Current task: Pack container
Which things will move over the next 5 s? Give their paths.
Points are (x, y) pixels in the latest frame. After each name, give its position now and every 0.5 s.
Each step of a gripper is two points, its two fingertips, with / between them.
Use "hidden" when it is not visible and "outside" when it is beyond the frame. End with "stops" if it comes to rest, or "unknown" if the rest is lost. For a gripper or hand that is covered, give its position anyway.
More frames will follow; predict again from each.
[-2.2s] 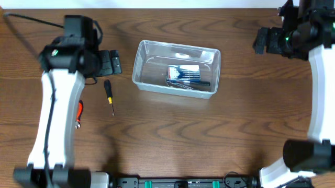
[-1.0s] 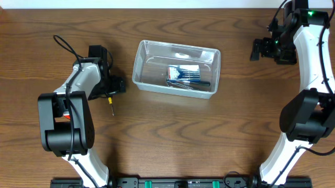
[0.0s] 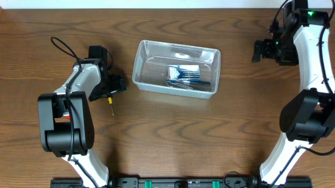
black and yellow screwdriver: (109, 96) (109, 96) (110, 96) (111, 96) (111, 96) (112, 87) (120, 55) hidden hidden hidden hidden
robot's left gripper: (98, 96)/(120, 89) (102, 93)/(117, 89) (106, 92)/(112, 90) (107, 92)/(111, 91) (108, 91)/(110, 91) (104, 87)/(106, 86) (148, 36)/(150, 38) (179, 52)/(179, 54) (177, 66)/(177, 68) (169, 58)/(175, 79) (130, 34)/(153, 55)

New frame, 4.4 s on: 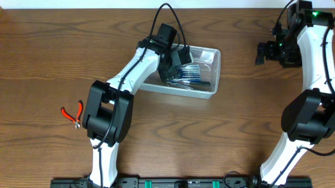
robot's left gripper: (170, 59)/(175, 77) (152, 36)/(169, 58) (35, 108)/(63, 88) (49, 110)/(72, 93) (64, 109)/(89, 100) (75, 110)/(99, 106) (74, 111)/(97, 107) (74, 111)/(97, 107) (76, 115)/(97, 112) (79, 116)/(93, 114) (82, 116)/(91, 115)
robot's right gripper: (256, 63)/(282, 66) (256, 63)/(282, 66) (256, 62)/(282, 65) (256, 64)/(282, 66) (258, 65)/(284, 67) (259, 66)/(286, 68) (261, 67)/(288, 69) stops

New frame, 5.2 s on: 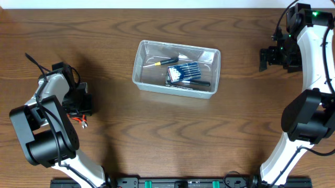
red-handled pliers: (76, 116) (77, 117) (77, 118) hidden hidden hidden hidden (163, 76) stops
robot's left gripper: (83, 116)/(89, 115) (86, 115)/(86, 115) (85, 116)/(85, 115) (98, 70)/(98, 70) (170, 51)/(171, 52) (171, 76)/(171, 77) (169, 72)/(173, 83) (114, 27)/(137, 40) (95, 54)/(117, 56) (103, 62)/(123, 64) (105, 62)/(124, 64)
robot's right gripper: (261, 70)/(288, 71) (261, 70)/(288, 71) (261, 70)/(288, 72) (261, 69)/(288, 71) (262, 65)/(289, 68) (262, 65)/(289, 68) (262, 65)/(288, 69) (246, 66)/(272, 67) (209, 74)/(209, 74) (199, 89)/(199, 89) (195, 99)/(195, 99)

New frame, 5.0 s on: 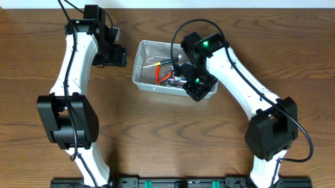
robot's left gripper: (105, 62)/(124, 64) (104, 63)/(124, 65) (104, 63)/(124, 65) (104, 63)/(124, 65) (104, 64)/(124, 66) (103, 64)/(124, 66) (89, 50)/(116, 54) (81, 60)/(112, 64) (78, 90)/(111, 93) (80, 94)/(112, 97) (80, 94)/(112, 97)
robot's right gripper: (195, 99)/(195, 99) (202, 96)/(202, 96) (205, 93)/(205, 93) (208, 95)/(208, 95) (210, 93)/(210, 93) (199, 86)/(202, 84) (260, 33)/(288, 35) (278, 61)/(307, 69) (267, 101)/(296, 108) (263, 108)/(292, 115) (263, 109)/(292, 116)

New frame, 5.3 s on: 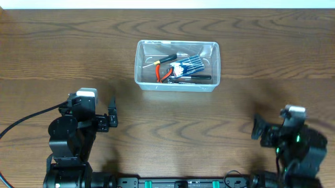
robot's left gripper: (80, 94)/(112, 97) (80, 94)/(112, 97) (80, 94)/(112, 97) (80, 94)/(112, 97) (80, 94)/(112, 97) (80, 94)/(112, 97) (80, 111)/(112, 114) (78, 108)/(113, 114) (88, 99)/(119, 104) (93, 104)/(121, 107) (89, 108)/(115, 104)
robot's right gripper: (255, 115)/(285, 117) (245, 115)/(278, 107) (244, 102)/(276, 98) (246, 105)/(276, 103) stops

